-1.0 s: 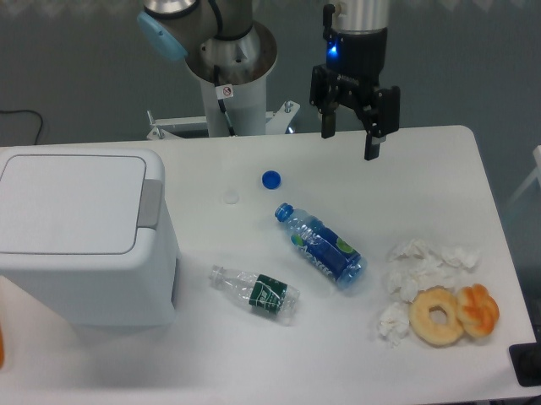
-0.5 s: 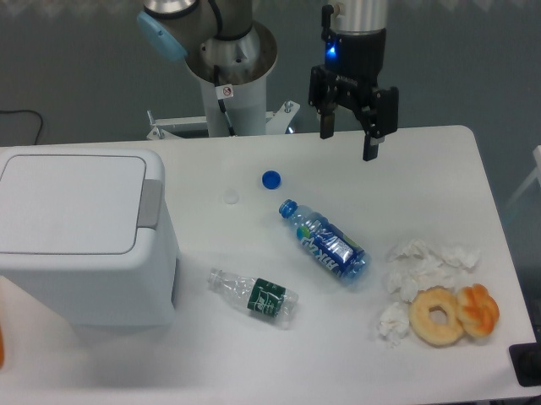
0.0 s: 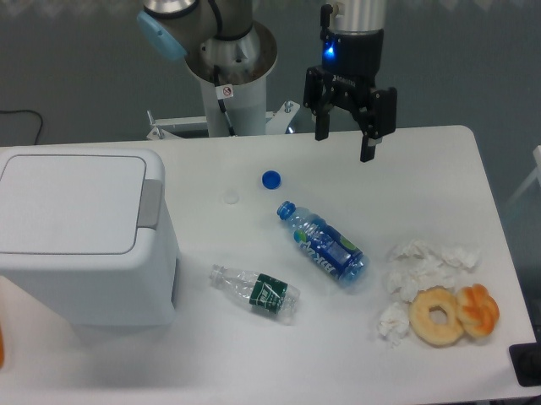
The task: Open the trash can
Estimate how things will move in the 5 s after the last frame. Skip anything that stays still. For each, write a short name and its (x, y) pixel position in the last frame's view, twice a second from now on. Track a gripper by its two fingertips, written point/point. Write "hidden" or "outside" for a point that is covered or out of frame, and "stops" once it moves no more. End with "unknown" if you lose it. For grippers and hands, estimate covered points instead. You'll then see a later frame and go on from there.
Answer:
gripper: (365, 159)/(323, 139) (355, 167)/(310, 147) (336, 172)/(285, 153) (325, 173)/(267, 157) (295, 178)/(233, 158) (266, 190)/(205, 170) (247, 203)/(187, 182) (235, 215)/(176, 193) (225, 219)/(167, 197) (218, 226)/(160, 203) (213, 228)/(155, 204)

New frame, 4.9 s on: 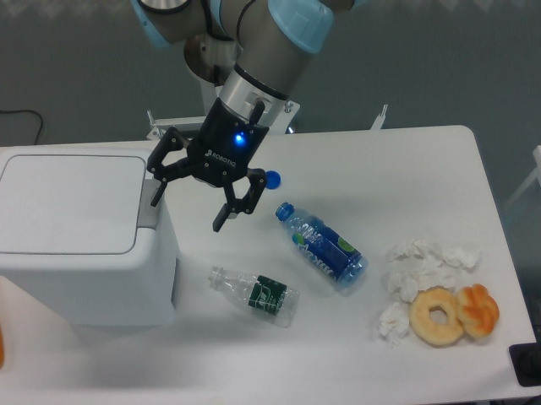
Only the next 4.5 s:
white trash can lid: (70, 204) (70, 204) (70, 204) (70, 204) (70, 204) (61, 198) (25, 176) (18, 179) (11, 182) (5, 184)
gripper: (213, 227)/(155, 204) (211, 231)/(155, 208) (209, 232)/(153, 209) (210, 233)/(154, 211) (210, 233)/(154, 211) (209, 233)/(154, 211) (210, 234)/(154, 212) (214, 231)/(156, 208) (248, 224)/(183, 197) (300, 225)/(236, 204)

